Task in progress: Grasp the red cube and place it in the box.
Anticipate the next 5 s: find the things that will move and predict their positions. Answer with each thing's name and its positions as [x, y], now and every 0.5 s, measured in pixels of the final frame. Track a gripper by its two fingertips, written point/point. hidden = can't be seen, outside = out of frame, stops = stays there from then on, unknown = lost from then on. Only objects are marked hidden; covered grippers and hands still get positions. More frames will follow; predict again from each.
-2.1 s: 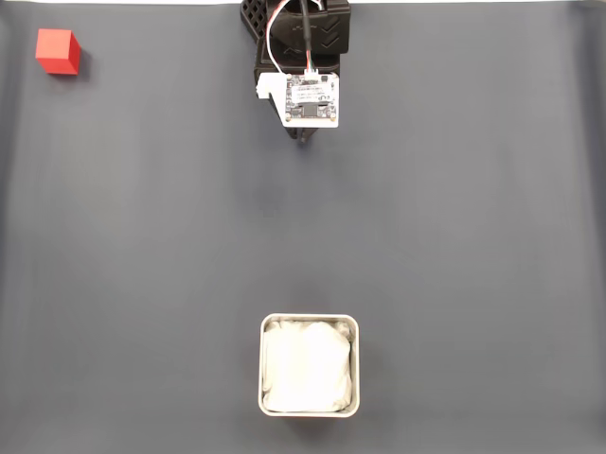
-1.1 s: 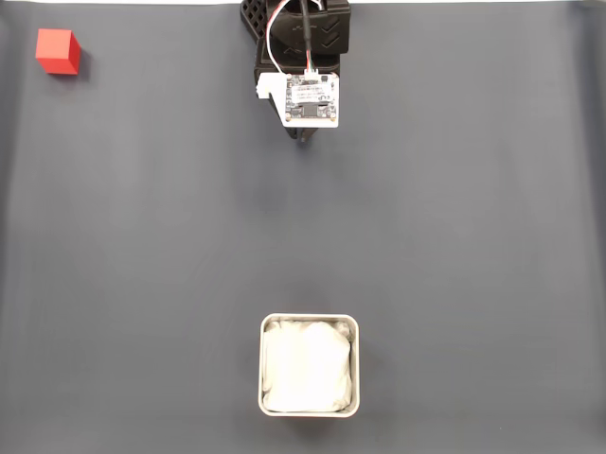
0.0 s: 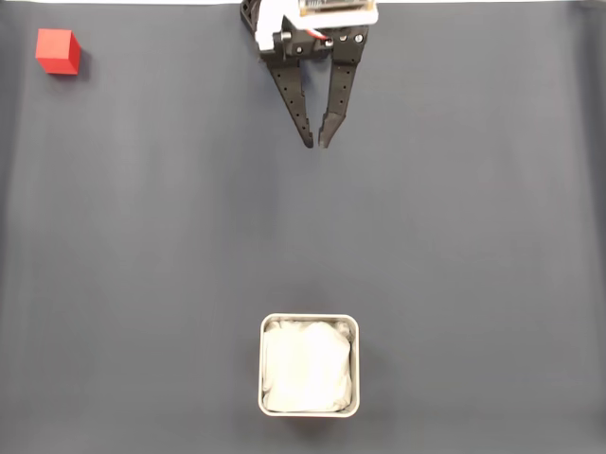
black robot gripper: [311, 147]/[323, 147] [281, 145]/[294, 147] [233, 140]/[245, 146] [188, 131]/[199, 139] [146, 111]/[152, 120] [111, 85]/[116, 96] [89, 59]/[91, 68] [66, 32]/[66, 41] [55, 10]/[54, 19] [40, 3]/[36, 15] [25, 4]/[16, 37]

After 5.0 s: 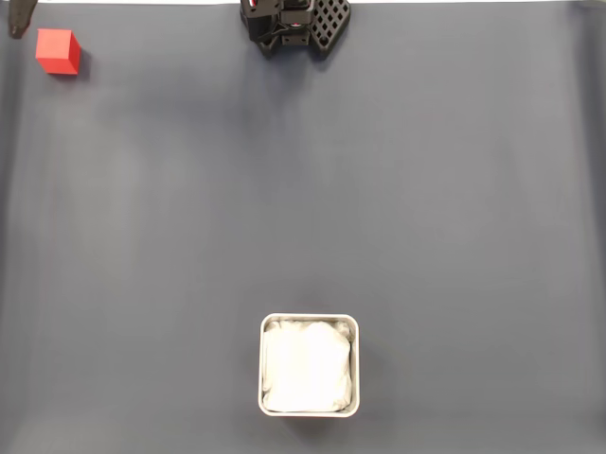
red cube: [58, 51] [58, 51] [58, 51] [58, 51] [58, 51] [58, 51] [58, 52] [57, 52] [56, 52] [52, 54] [30, 67]
black robot gripper: [25, 4]/[16, 37] [32, 11]/[25, 48] [40, 18]/[33, 59] [51, 28]/[44, 71] [58, 35]/[51, 78] [63, 42]/[56, 87] [63, 47]/[55, 91] [61, 47]/[54, 87] [61, 46]/[54, 80] [56, 48]/[50, 76] [35, 60]/[31, 90]

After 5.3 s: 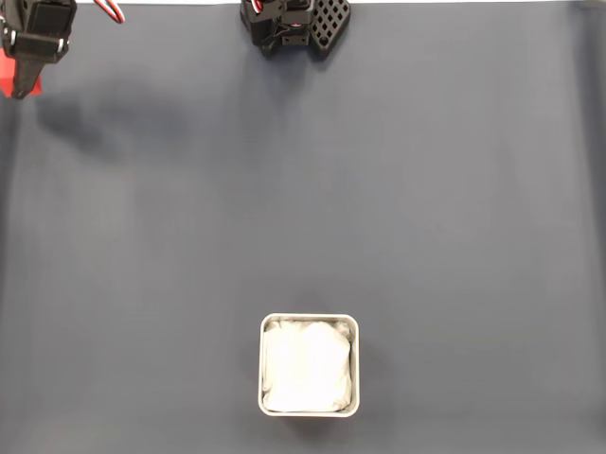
red cube: [17, 74] [23, 110] [37, 161] [45, 205] [93, 237] [140, 269] [185, 300] [220, 322] [248, 338] [270, 351] [293, 360]
black robot gripper: [22, 67]/[19, 97] [24, 105]/[28, 136] [36, 157]/[51, 188] [43, 201]/[66, 232] [85, 235]/[116, 261] [127, 269]/[166, 290] [168, 302]/[214, 318] [199, 325]/[248, 337] [225, 342]/[275, 352] [246, 356]/[298, 366] [269, 366]/[320, 372]

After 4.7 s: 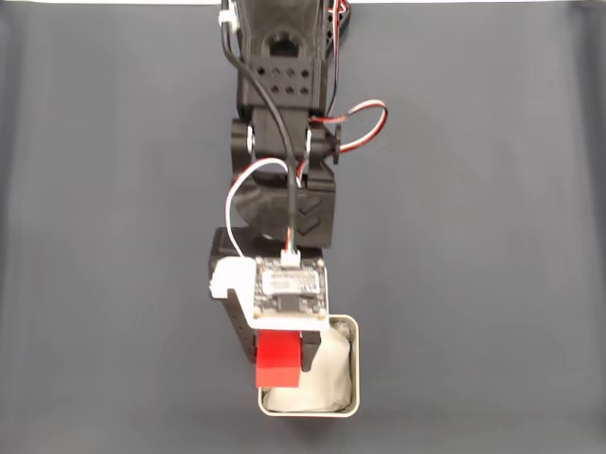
red cube: [278, 357] [303, 362] [310, 365] [309, 368] [309, 372] stops
black robot gripper: [254, 362]/[306, 371] [278, 368]/[329, 374] [285, 372]/[337, 376] [285, 372]/[369, 363] [285, 373]/[401, 350] [284, 374]/[419, 343] [283, 375]/[415, 346] [287, 359]/[394, 337] [304, 273]/[319, 273] [295, 176]/[305, 178] [292, 137]/[299, 141]

